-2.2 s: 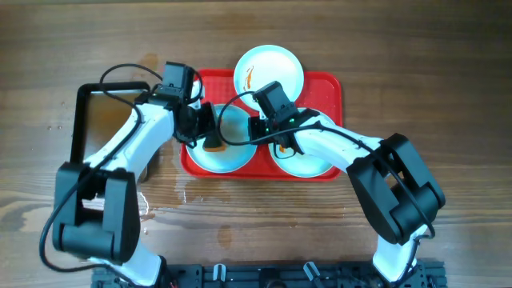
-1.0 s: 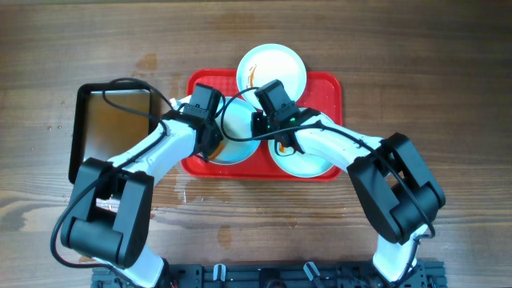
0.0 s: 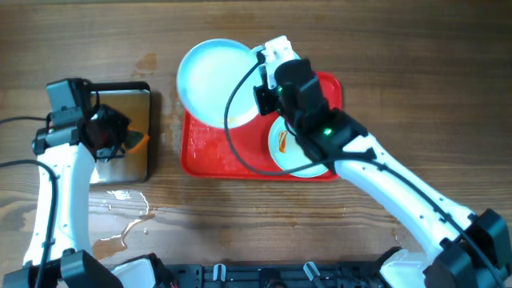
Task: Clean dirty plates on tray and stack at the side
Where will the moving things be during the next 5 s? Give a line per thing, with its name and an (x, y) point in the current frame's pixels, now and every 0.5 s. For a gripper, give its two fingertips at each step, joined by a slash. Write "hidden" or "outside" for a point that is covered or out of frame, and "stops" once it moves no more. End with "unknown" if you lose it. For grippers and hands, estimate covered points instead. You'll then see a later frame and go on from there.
light blue plate: (221, 83) (233, 45) (235, 62) (264, 73) (373, 66) (376, 91) stops
light blue plate: (271, 77) (271, 77) (271, 77) (271, 77) (271, 77) (271, 77) (271, 77) (271, 77) (267, 79) (245, 93) (222, 122)
orange and green sponge: (134, 139) (135, 140) (136, 141) (136, 142) (135, 142) (135, 142) (135, 142) (135, 141) (135, 141) (139, 140) (160, 138)
robot's left gripper: (123, 129)/(123, 129) (124, 130)/(124, 130) (125, 131)/(125, 131) (125, 131)/(125, 131) (125, 131)/(125, 131) (125, 131)/(125, 131) (125, 130)/(125, 130) (125, 131)/(125, 131) (124, 130)/(124, 129) (124, 130)/(125, 130) (155, 124)/(156, 124)
robot's right gripper: (263, 68)/(264, 68) (265, 43)/(265, 42) (278, 65)/(278, 64) (308, 62)/(308, 62) (417, 86)/(417, 86) (381, 84)/(400, 103) (312, 63)/(345, 67) (301, 58)/(327, 62) (291, 81)/(307, 84) (274, 97)/(274, 97) (257, 124)/(257, 124)

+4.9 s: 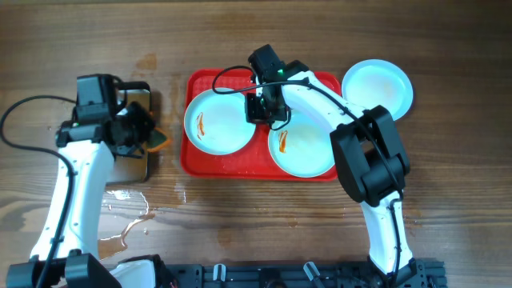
orange and green sponge: (155, 139) (181, 134) (213, 130) (223, 132) (231, 134) (231, 134) (231, 134) (231, 134) (231, 135) (232, 135) hidden
robot's left gripper: (149, 126)/(149, 126) (180, 123)/(180, 123) (212, 118)/(212, 118) (230, 120)/(230, 120) (225, 124)/(230, 121) (219, 121)/(229, 115) (225, 123)/(234, 119) (224, 125)/(232, 121) (232, 121)/(233, 121) (207, 131)/(207, 131) (201, 110)/(201, 110)

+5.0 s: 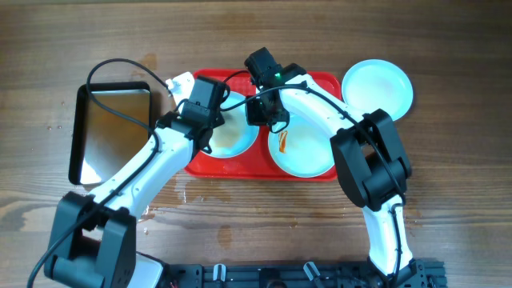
light blue plate: (224, 125) (224, 125) (224, 124) (223, 124) (222, 125) (222, 126) (222, 126) (222, 127) (223, 118) (226, 93) (229, 68)
orange and green sponge: hidden (227, 131) (203, 129) (222, 137) hidden (220, 129) (222, 134) hidden (156, 117) (142, 126) (128, 135)
robot's left gripper: (201, 110)/(201, 110) (220, 122)/(220, 122) (190, 120)/(191, 120) (216, 121)/(216, 121) (204, 135)/(204, 135) (196, 113)/(196, 113) (209, 129)/(209, 129) (178, 116)/(178, 116) (126, 128)/(126, 128) (112, 132)/(112, 132) (112, 132)/(112, 132)
robot's right gripper: (258, 122)/(258, 122) (258, 122)/(258, 122) (257, 122)/(258, 122) (257, 122)/(258, 122) (257, 122)/(258, 122) (255, 123)/(255, 123) (255, 123)/(255, 123) (255, 123)/(255, 123) (264, 104)/(264, 104) (257, 54)/(258, 54) (244, 35)/(244, 34)

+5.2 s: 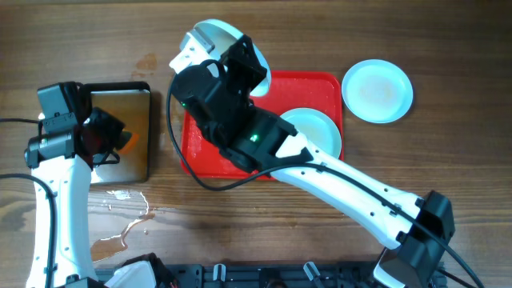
light blue plate: (230, 58) (306, 48) (369, 50) (378, 92) stops
pale green plate: (305, 142) (305, 142) (305, 142) (305, 142) (305, 142) (304, 142) (299, 140) (287, 135) (273, 129) (259, 126) (262, 126)
orange and green sponge: (122, 138) (123, 139) (123, 139) (123, 139) (123, 139) (123, 139) (123, 139) (124, 138) (133, 131) (176, 117) (207, 123)
robot's left gripper: (112, 132)/(112, 132) (112, 132)/(112, 132) (112, 132)/(112, 132) (112, 133)/(112, 132) (112, 133)/(112, 132) (112, 133)/(112, 132) (112, 132)/(112, 132) (111, 132)/(112, 131) (120, 127)/(120, 127) (172, 111)/(173, 111) (204, 119)/(204, 119)
robot's right gripper: (247, 40)/(248, 39) (297, 50)/(298, 50) (419, 72)/(419, 72) (402, 82)/(421, 99) (331, 123)/(347, 132) (324, 150)/(344, 156) (318, 152)/(335, 158) (306, 141)/(318, 145) (298, 137)/(306, 139) (288, 125)/(291, 126) (282, 122)/(291, 124)

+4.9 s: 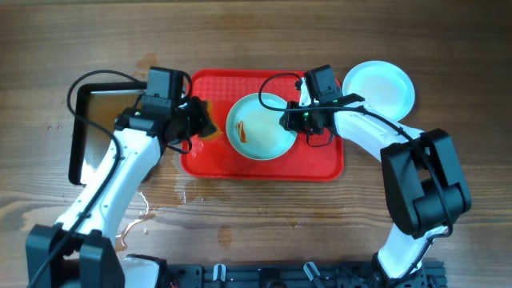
pale green plate: (262, 126) (263, 126) (262, 125) (259, 123) (257, 121) (252, 124) stops
orange and green sponge: (207, 123) (208, 125) (210, 123) (213, 120) (216, 117) (235, 119) (252, 123) (246, 126) (245, 126) (247, 126) (231, 125)
robot's left gripper: (203, 118)/(203, 118) (204, 120)/(204, 120) (204, 120)/(204, 120) (204, 120)/(204, 120) (208, 115)/(208, 115) (236, 114)/(236, 114) (252, 117)/(252, 117) (238, 122)/(238, 122) (212, 108)/(212, 108) (242, 116)/(242, 116) (222, 115)/(222, 115)
robot's right gripper: (282, 122)/(290, 123) (283, 91)/(299, 93) (297, 107)/(311, 107) (296, 120)/(302, 120) (292, 122)/(292, 122) (283, 125)/(283, 125) stops

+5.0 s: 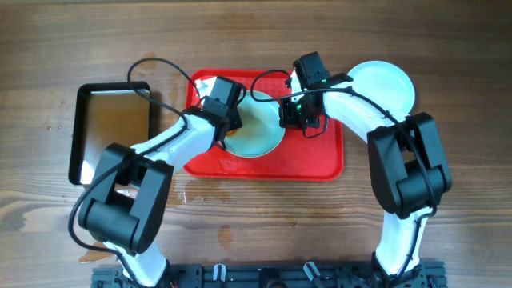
pale green plate: (250, 124) (249, 125) (248, 125) (248, 125) (253, 120) (261, 92) (269, 53) (275, 52) (306, 65) (375, 59) (376, 86)
orange and green sponge: (231, 125) hidden hidden hidden hidden (139, 126) (130, 134) stops
robot's left gripper: (222, 115)/(222, 115) (208, 97)/(208, 97) (232, 127)/(232, 127) (202, 114)/(203, 114) (166, 103)/(166, 103) (122, 124)/(122, 123) stops
robot's right gripper: (283, 125)/(283, 125) (282, 125)/(282, 125) (282, 125)/(282, 125) (281, 126)/(281, 126) (287, 129)/(287, 129) (298, 91)/(299, 91) (291, 30)/(292, 30) (301, 53)/(301, 53) (330, 64)/(330, 64) (424, 77)/(424, 77) (395, 91)/(414, 107)

